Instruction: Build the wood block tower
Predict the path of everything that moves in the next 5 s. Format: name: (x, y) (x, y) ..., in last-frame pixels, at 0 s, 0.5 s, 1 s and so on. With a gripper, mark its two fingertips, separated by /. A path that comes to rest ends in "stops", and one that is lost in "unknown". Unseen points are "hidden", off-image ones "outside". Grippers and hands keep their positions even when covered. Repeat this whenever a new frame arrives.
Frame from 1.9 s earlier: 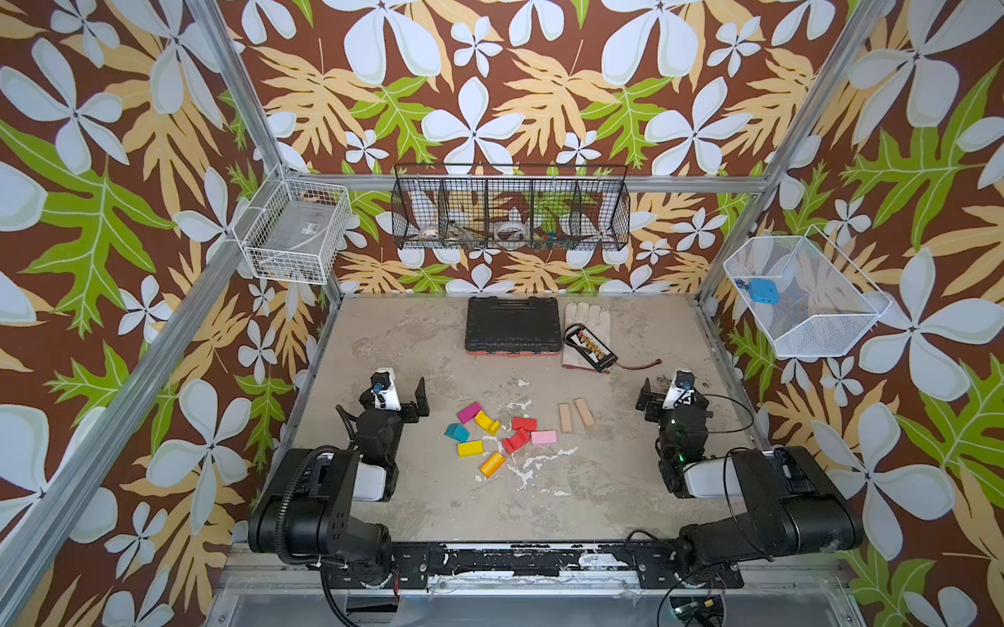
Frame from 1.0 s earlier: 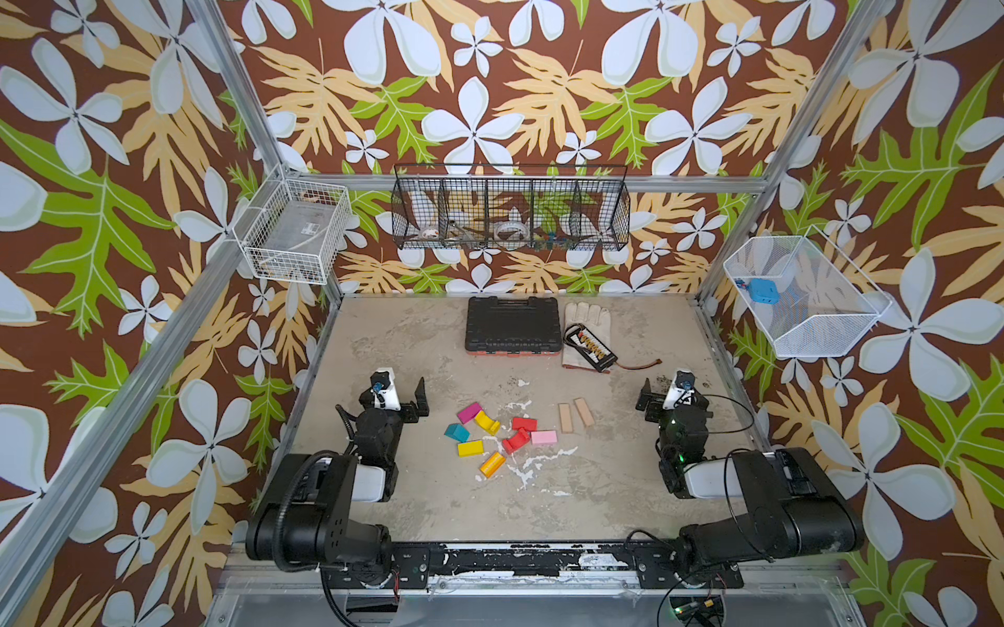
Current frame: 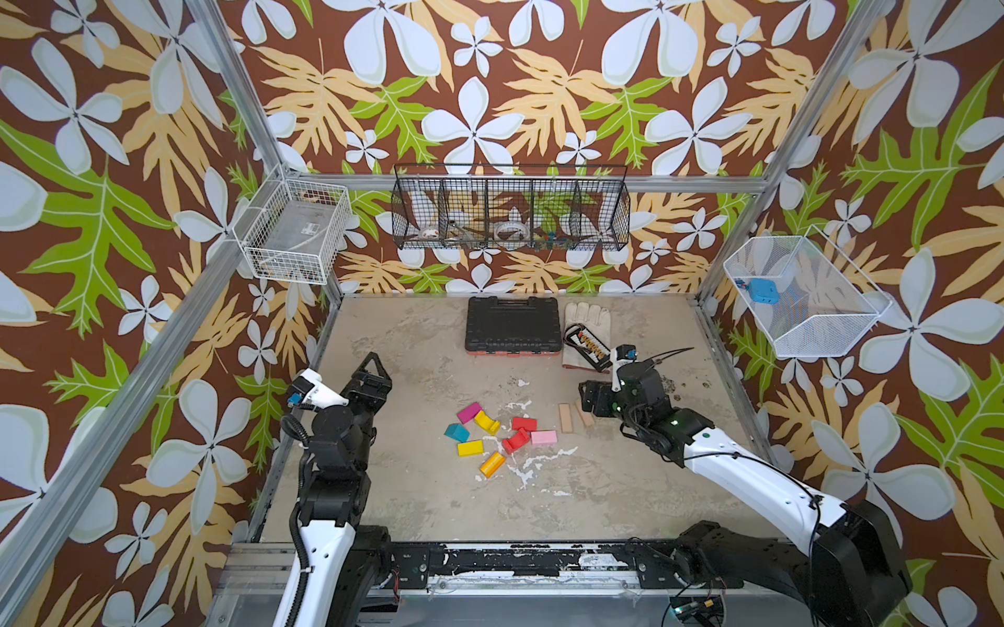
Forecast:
robot's left gripper: (358, 380)/(376, 355) (399, 393)/(424, 370) stops
robot's right gripper: (580, 386)/(611, 388) (577, 410)/(598, 410) (576, 413)/(594, 413) (583, 413)/(589, 412) (605, 413)/(611, 414) (600, 411)/(615, 413) (586, 408)/(616, 409) (560, 418)/(587, 414) (562, 418)/(575, 416) (580, 411)/(587, 410) (591, 406)/(598, 406)

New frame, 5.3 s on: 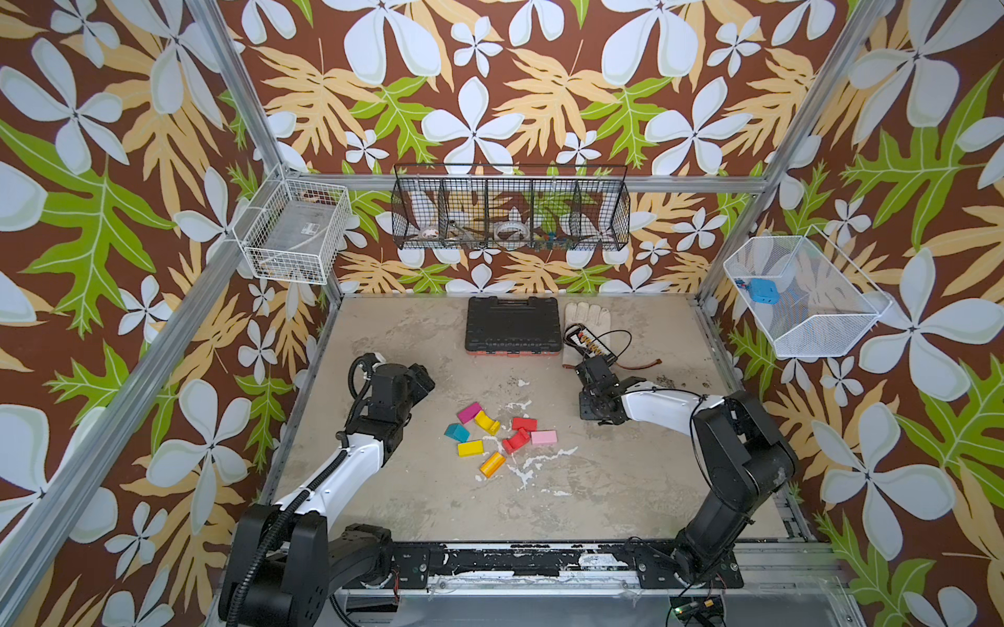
robot's left gripper: (399, 389)/(424, 368) (399, 388)/(424, 368) (399, 388)/(424, 368) (399, 388)/(424, 368) (399, 389)/(424, 368) (400, 389)/(425, 369) (401, 389)/(426, 369) (489, 377)/(512, 374) (526, 387)/(550, 391) stops
robot's right gripper: (593, 408)/(599, 407) (592, 410)/(603, 410) (588, 405)/(618, 406) (587, 410)/(625, 411) (589, 411)/(615, 412) (593, 411)/(610, 412) (591, 409)/(621, 410) (601, 425)/(627, 426) stops

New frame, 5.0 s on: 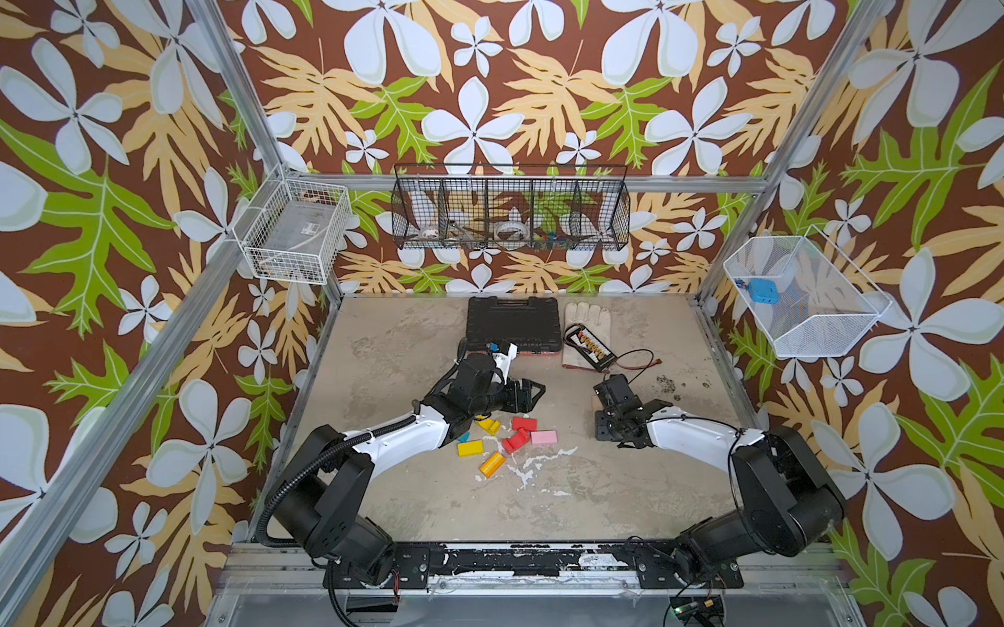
robot's left gripper: (521, 386)/(546, 390) (517, 386)/(543, 389) (491, 381)/(519, 384) (474, 374)/(504, 374) (473, 375)/(503, 375) (473, 375)/(503, 375) (474, 375)/(504, 375) (474, 374)/(504, 374) (468, 375)/(498, 375) stops
robot's right gripper: (600, 427)/(621, 427) (590, 412)/(622, 412) (539, 425)/(569, 413) (536, 437)/(568, 425) (534, 442)/(564, 429) (541, 440)/(567, 430) (538, 437)/(558, 429) (542, 438)/(562, 431) (550, 426)/(570, 420) (579, 399)/(601, 398) (589, 405)/(611, 405)

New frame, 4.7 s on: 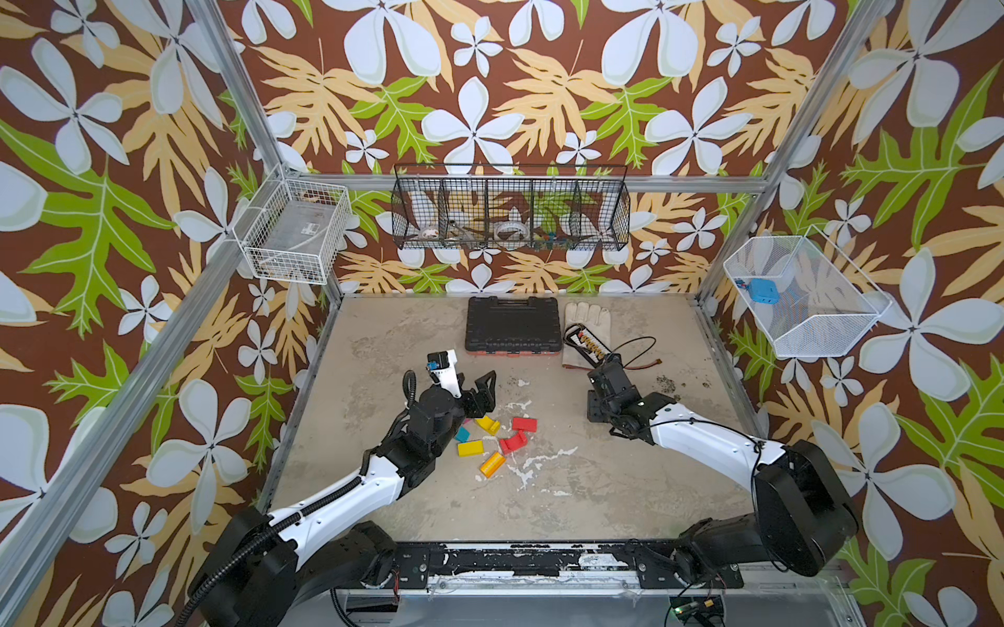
robot's left gripper: (464, 375)/(495, 374) (466, 376)/(497, 374) (468, 376)/(498, 374) (468, 376)/(498, 374) (468, 375)/(498, 374) (468, 375)/(498, 374) (468, 375)/(498, 374) (456, 377)/(486, 373) (442, 379)/(474, 373) stops
robot's right gripper: (592, 401)/(613, 402) (588, 406)/(609, 407) (589, 408)/(610, 409) (592, 403)/(613, 404) (592, 402)/(612, 403) (589, 403)/(616, 403) (590, 400)/(624, 401) (539, 410)/(575, 399) (521, 421)/(551, 408) (505, 424)/(534, 411) (512, 421)/(538, 411)

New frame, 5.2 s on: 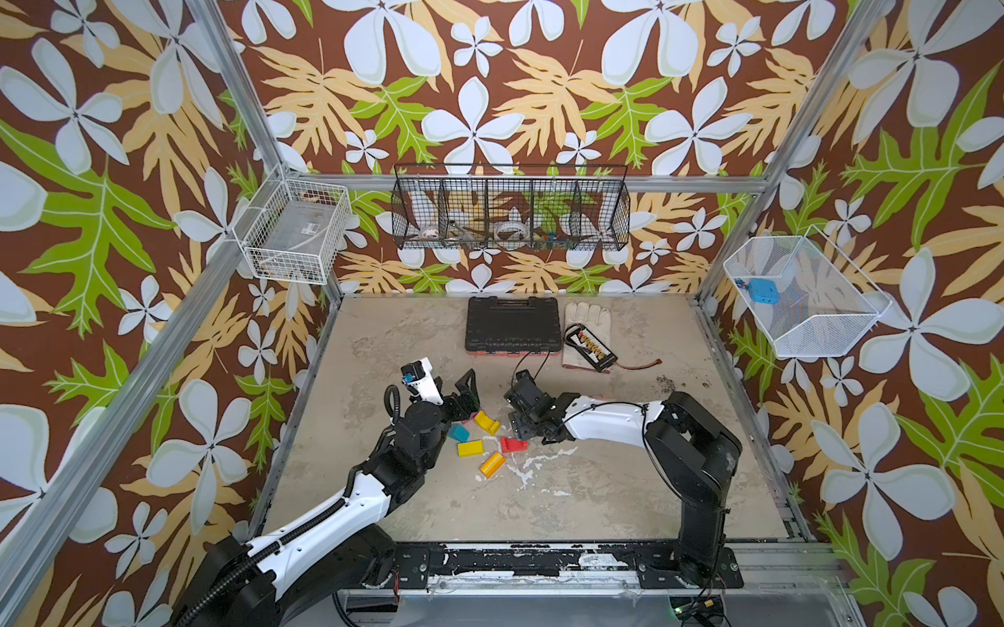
robot's right gripper: (518, 423)/(545, 413) (525, 423)/(549, 415) (526, 423)/(546, 416) (549, 415)/(569, 410) (598, 407)/(621, 407) (606, 417)/(627, 418) (599, 417)/(621, 418) (594, 413)/(615, 414) (593, 412)/(614, 412) (590, 411)/(615, 411) (591, 408)/(624, 408)

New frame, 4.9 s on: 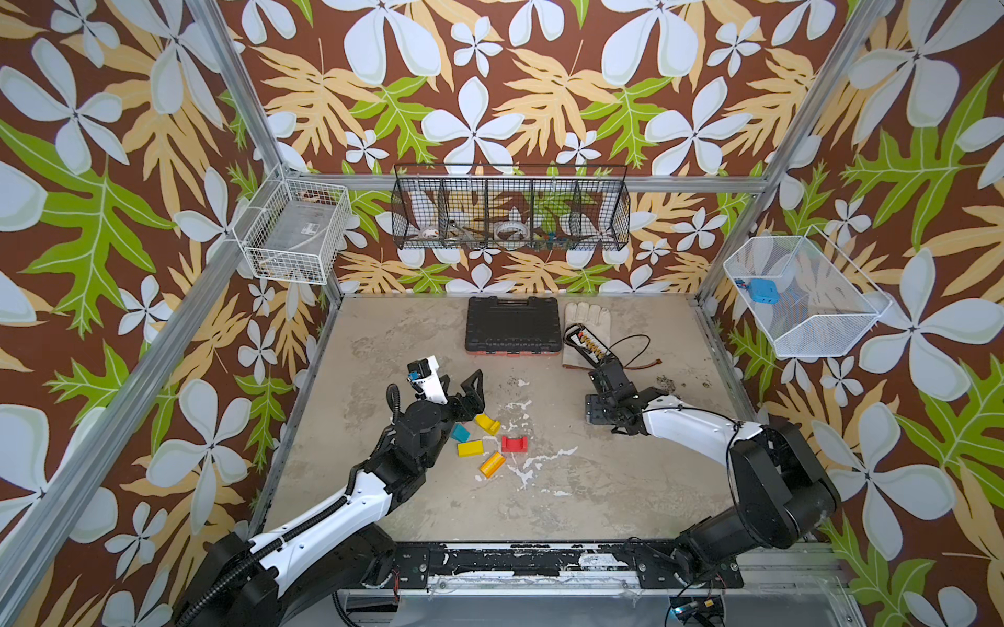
red arch block: (513, 445) (513, 445) (513, 445) (517, 444) (524, 443) (537, 442) (541, 443) (544, 445) (544, 445) (547, 438) (579, 381)
robot's right gripper: (592, 408)/(622, 408) (544, 425)/(576, 412) (518, 440)/(540, 426) (517, 440)/(534, 430) (526, 435)/(540, 427) (542, 437)/(555, 431) (540, 440)/(561, 434) (548, 448)/(561, 445) (549, 445)/(557, 444) (554, 434)/(555, 434) (591, 376)/(593, 376)

